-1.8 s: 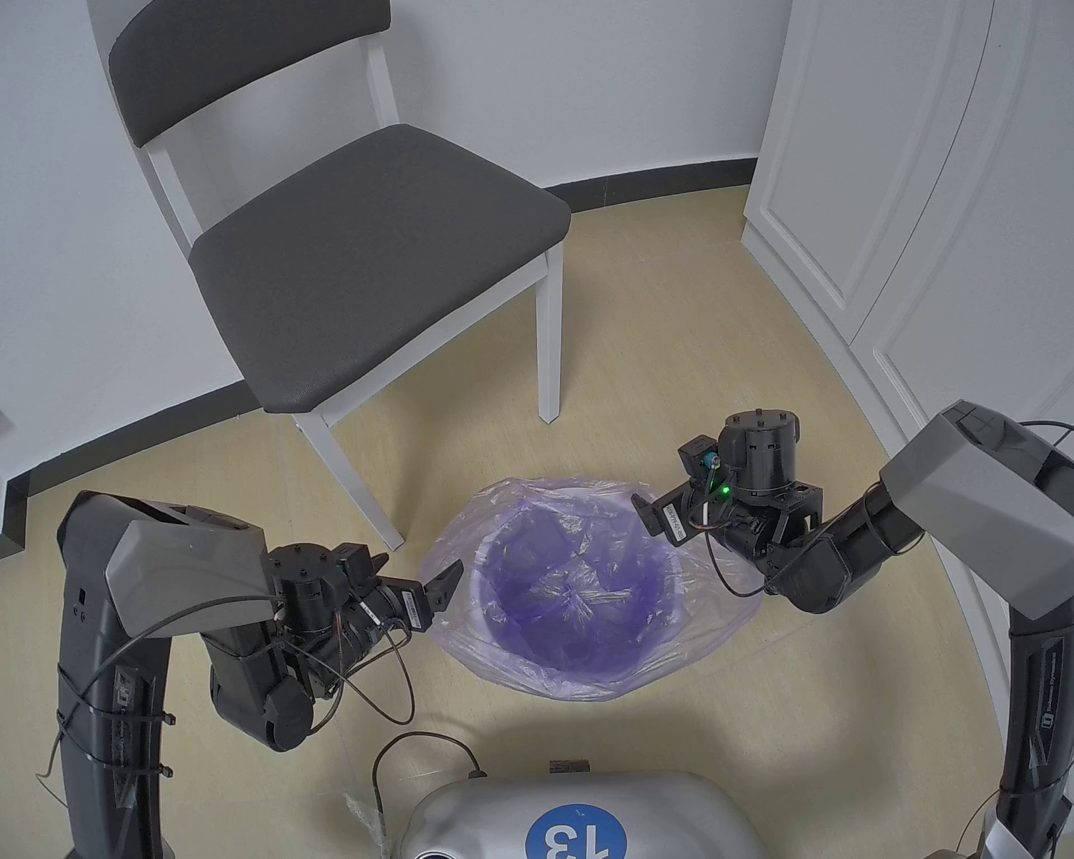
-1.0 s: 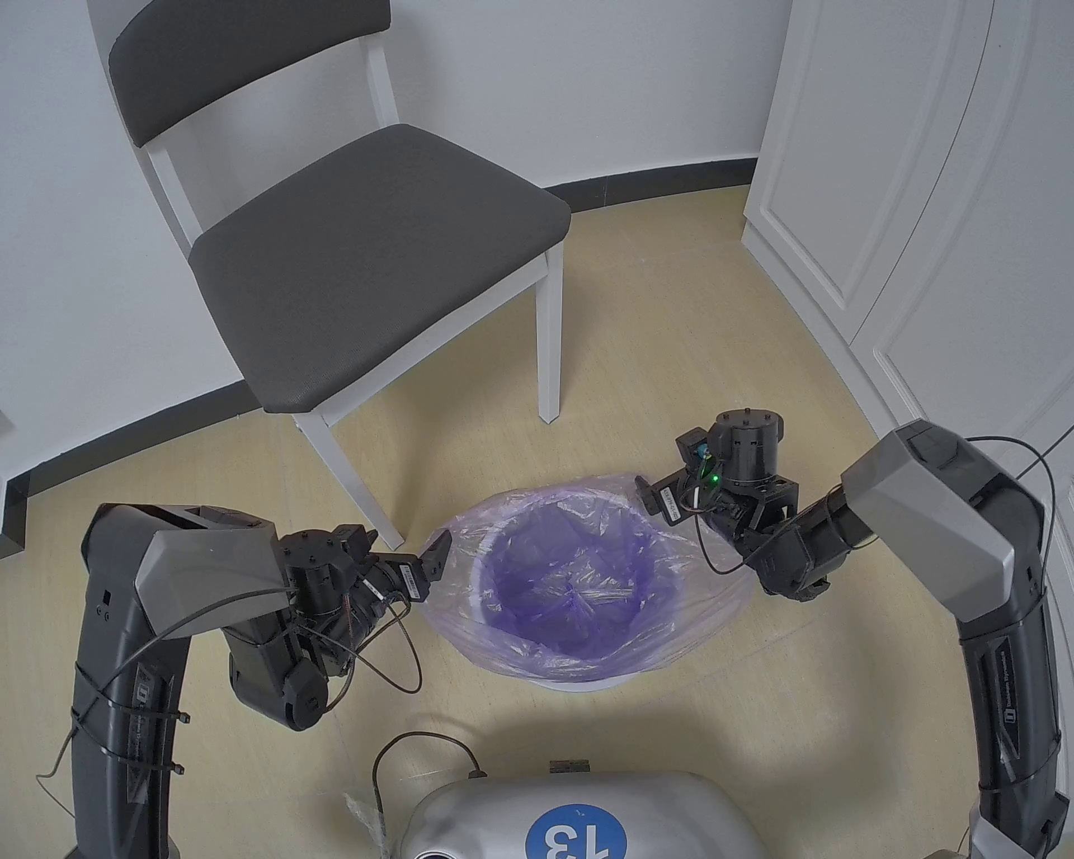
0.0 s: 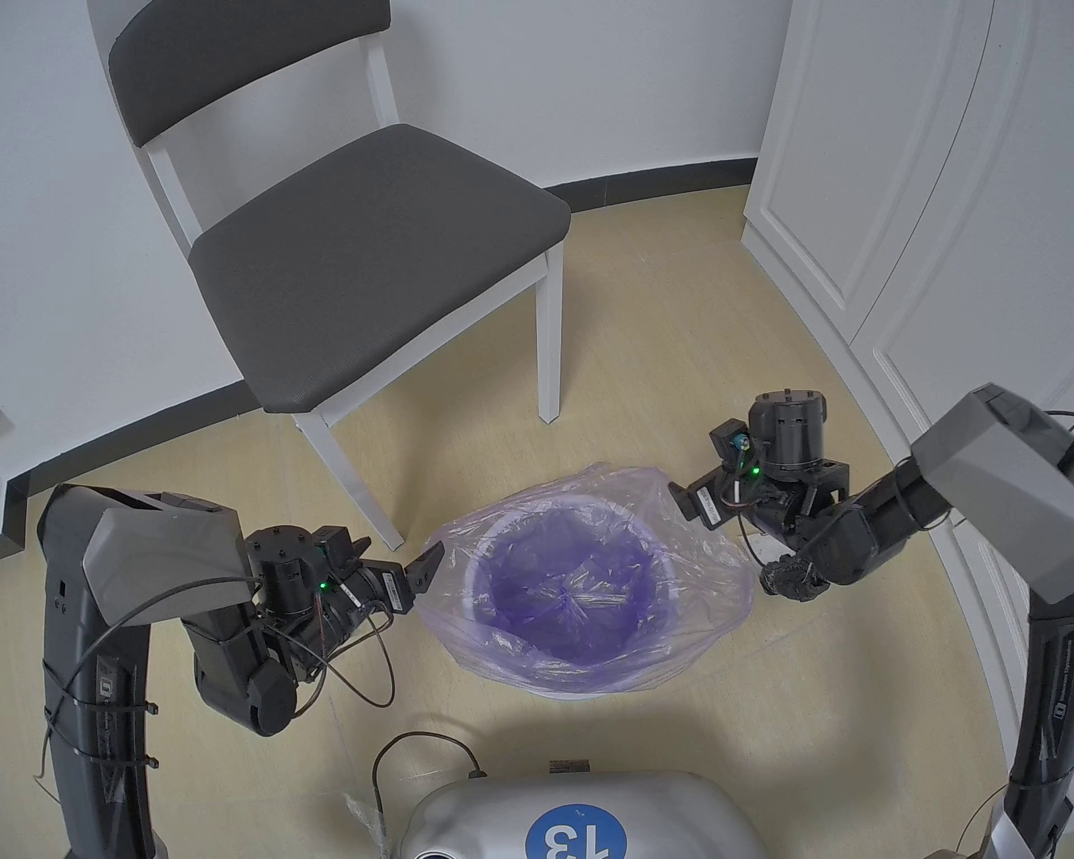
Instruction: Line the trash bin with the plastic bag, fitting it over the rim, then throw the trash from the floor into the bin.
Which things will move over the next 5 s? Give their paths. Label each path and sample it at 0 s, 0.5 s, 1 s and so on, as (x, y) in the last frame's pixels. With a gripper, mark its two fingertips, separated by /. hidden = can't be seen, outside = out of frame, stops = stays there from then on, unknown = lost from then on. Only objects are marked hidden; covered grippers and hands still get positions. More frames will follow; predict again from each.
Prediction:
purple plastic bag: (584, 582) (583, 586) (580, 588) (573, 585) (567, 583) (567, 590) (567, 592) (568, 597) stops
robot's left gripper: (374, 548)/(443, 557) (376, 573)/(445, 591) (374, 605)/(440, 626) (371, 602)/(435, 620) (366, 586)/(433, 601) (372, 583)/(441, 604) (392, 613)/(463, 639) (405, 636)/(476, 665) (404, 652)/(472, 679) (399, 635)/(465, 656) (368, 681)/(432, 709)
robot's right gripper: (679, 491)/(747, 448) (712, 561)/(779, 509) (703, 604)/(767, 552) (676, 594)/(736, 549) (687, 546)/(746, 506) (689, 577)/(752, 524) (679, 582)/(745, 526) (670, 630)/(733, 569) (659, 657)/(718, 596) (658, 647)/(713, 591) (661, 622)/(724, 557)

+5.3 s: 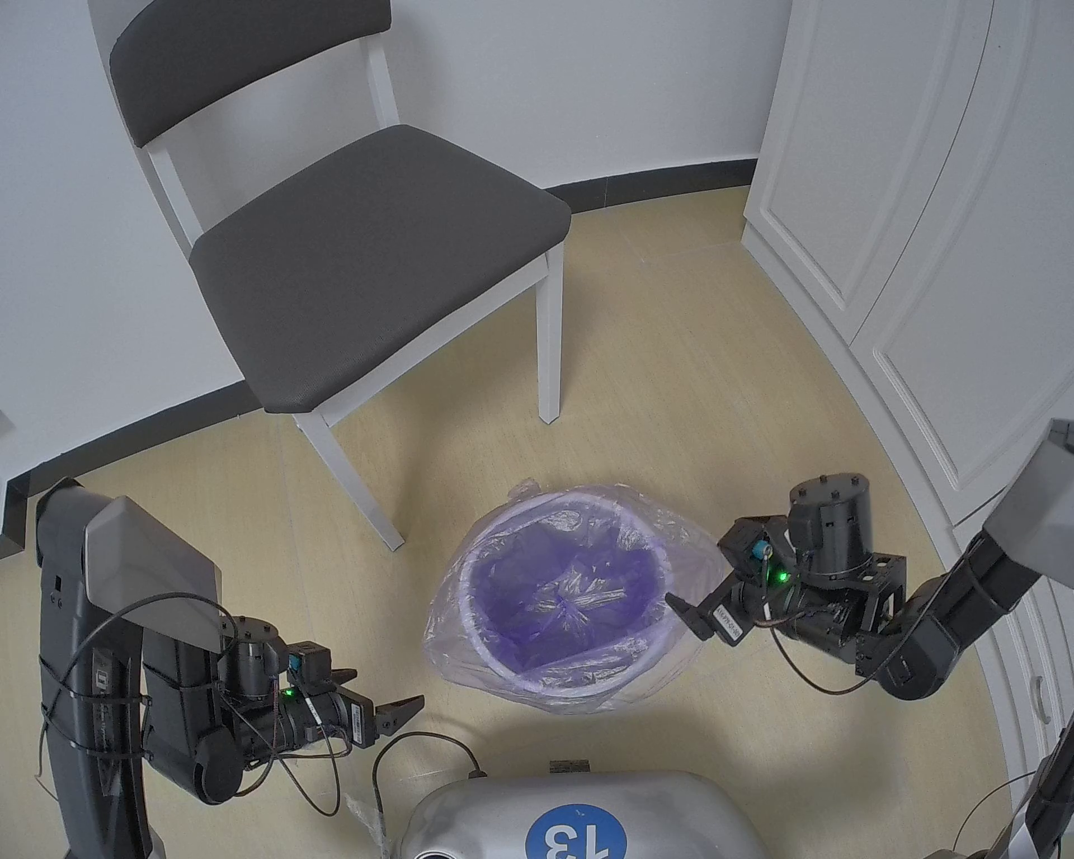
purple plastic bag: (572, 599) (576, 604) (572, 611) (564, 622) stops
white round trash bin: (567, 594) (572, 599) (567, 609) (562, 621) stops
robot's left gripper: (359, 676)/(423, 704) (346, 653)/(411, 679) (321, 632)/(387, 653) (317, 627)/(383, 647) (316, 631)/(382, 652) (316, 632)/(382, 653) (320, 627)/(387, 644) (294, 605)/(365, 624) stops
robot's right gripper: (674, 585)/(742, 517) (638, 487)/(710, 441) (614, 497)/(682, 467) (629, 488)/(696, 464) (698, 562)/(761, 523) (664, 584)/(725, 542) (679, 571)/(742, 533) (755, 566)/(824, 539) (792, 574)/(855, 556) (768, 571)/(827, 557) (790, 566)/(801, 563)

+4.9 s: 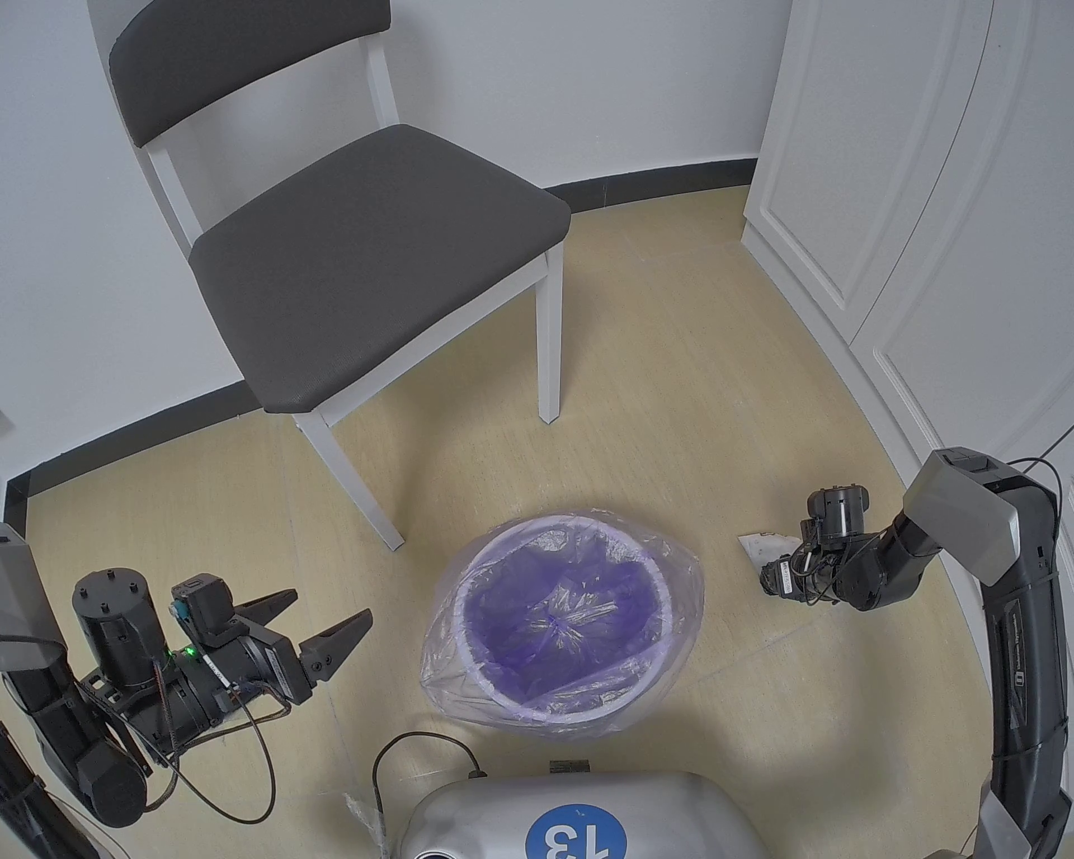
crumpled black and white trash: (789, 567) (784, 569) (777, 560) (727, 413) (607, 564) (591, 638) (581, 647) (572, 648) (574, 643) (580, 638) (583, 637)
robot's left gripper: (298, 599)/(370, 623) (299, 601)/(371, 625) (312, 602)/(385, 631) (319, 590)/(399, 625) (309, 572)/(391, 613) stops
robot's right gripper: (778, 568)/(812, 560) (795, 568)/(798, 567) (786, 554)/(789, 553) (736, 427)/(741, 426) (643, 592)/(649, 589) (620, 647)/(625, 644) (605, 655)/(609, 652) (589, 651)/(594, 649) (550, 669)/(625, 635) (567, 654)/(648, 616) (650, 582)/(715, 573)

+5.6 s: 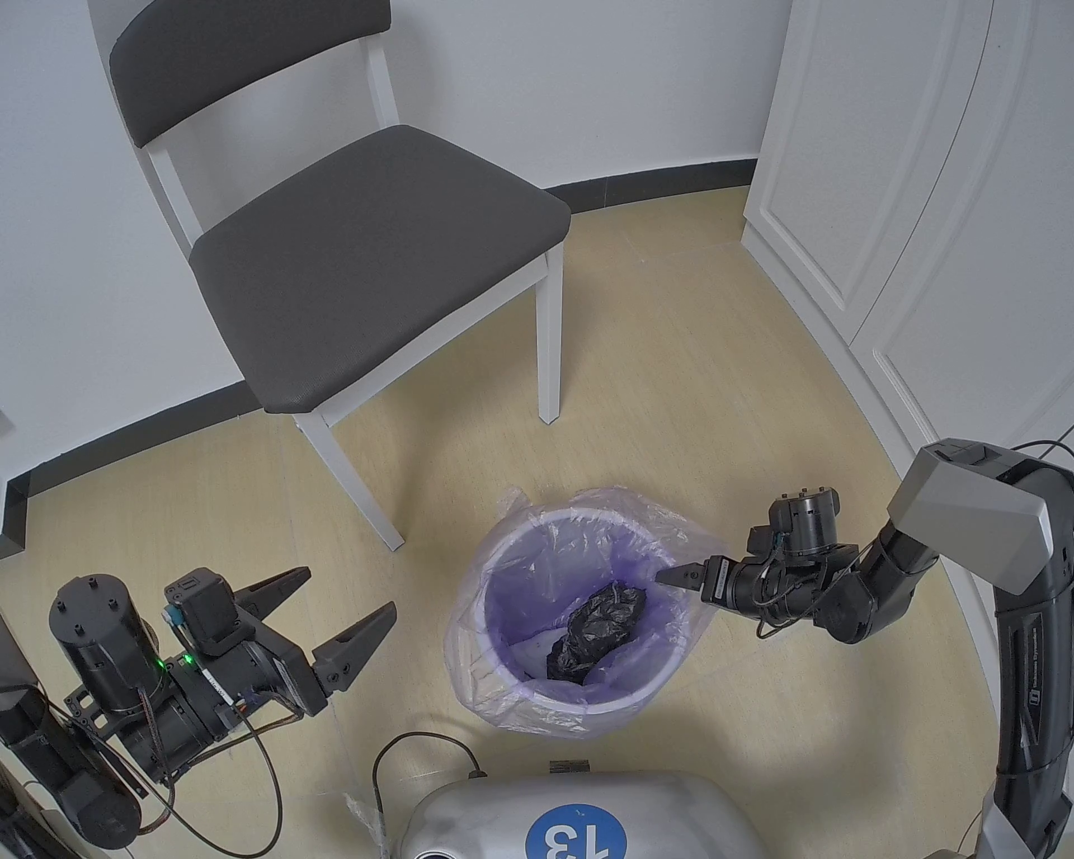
purple plastic bag: (579, 611) (581, 621) (576, 631) stops
white round trash bin: (582, 612) (582, 622) (572, 634) stops
robot's left gripper: (311, 578)/(394, 618) (298, 569)/(380, 606) (302, 569)/(384, 608) (299, 568)/(381, 606) (303, 574)/(384, 611) (308, 581)/(389, 618) (312, 588)/(393, 624) (311, 591)/(392, 625) (308, 591)/(388, 624) (318, 599)/(399, 634) (317, 595)/(398, 630)
robot's right gripper: (658, 575)/(709, 597) (658, 564)/(706, 588) (670, 547)/(716, 572) (679, 545)/(725, 570) (680, 540)/(724, 567) (673, 551)/(691, 563) (676, 566)/(678, 567) (664, 572)/(666, 572) (660, 565)/(663, 564) (646, 575)/(695, 563) (674, 558)/(731, 546)

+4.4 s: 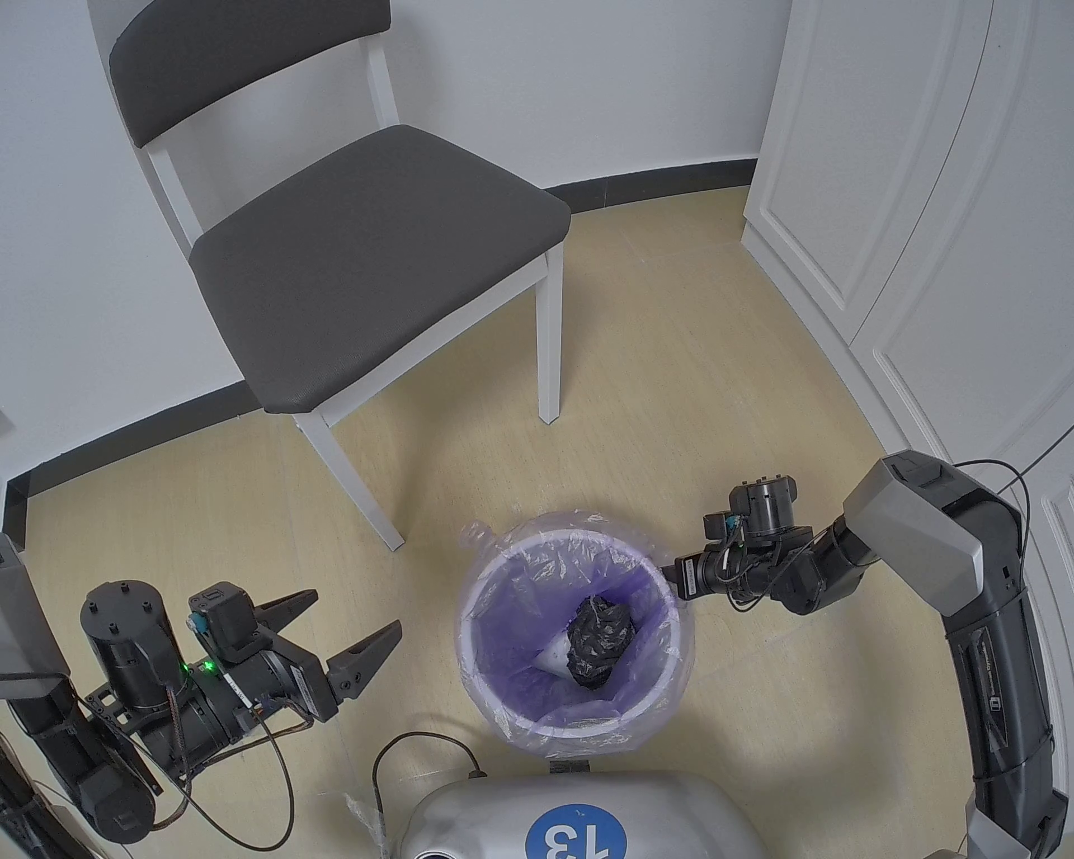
robot's left gripper: (319, 600)/(399, 635) (317, 596)/(398, 631) (315, 589)/(396, 625) (310, 583)/(392, 620) (303, 584)/(385, 617) (277, 585)/(366, 614) (226, 550)/(323, 581) (211, 564)/(304, 578) (151, 497)/(245, 511) (42, 467)/(121, 476) outside
robot's right gripper: (652, 571)/(684, 563) (668, 563)/(725, 550) (693, 527)/(753, 516) (725, 504)/(790, 489) (767, 547)/(838, 518) (796, 573)/(870, 535) (792, 608)/(866, 576) (791, 623)/(865, 606) (833, 503)/(909, 495) (992, 473)/(1055, 466) (1058, 619)/outside

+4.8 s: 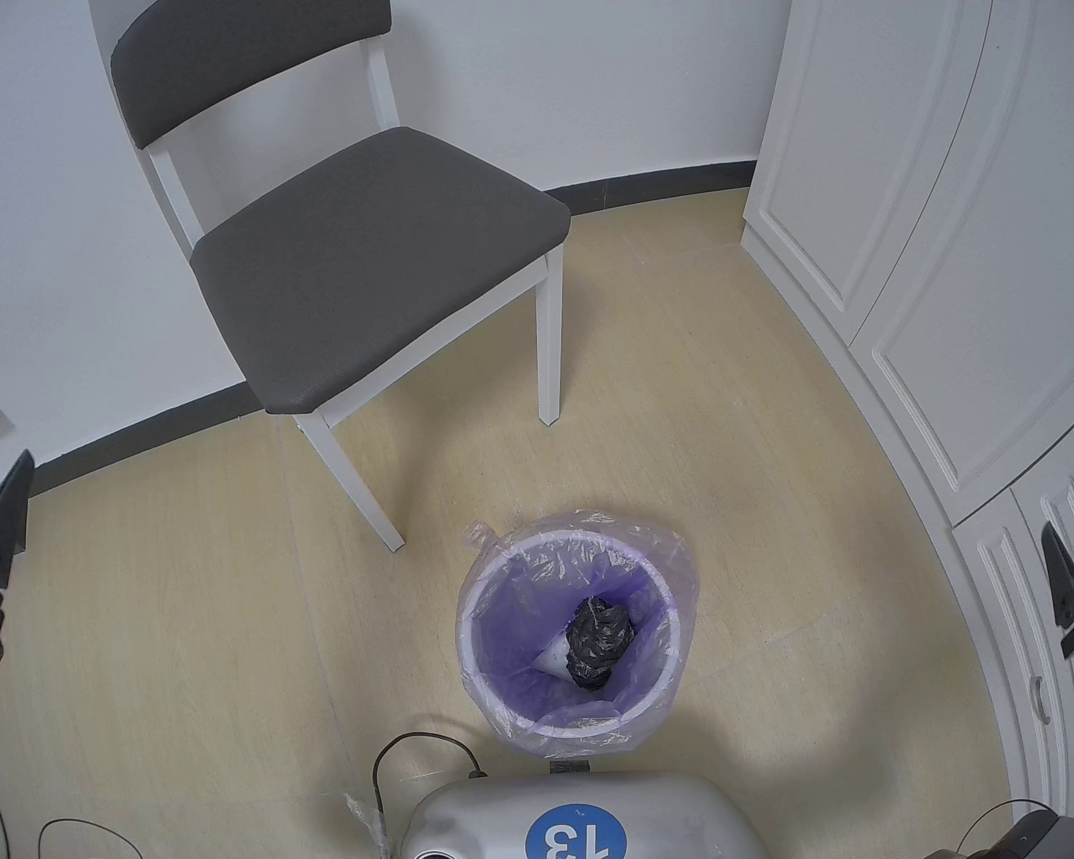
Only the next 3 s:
robot's left gripper: outside/(20, 473) outside (48, 708)/(118, 746) (39, 712)/(106, 737) (60, 721)/(136, 762) stops
robot's right gripper: (1057, 543)/outside (1041, 683)/outside (1011, 724)/(1069, 675) (1021, 711)/outside stops

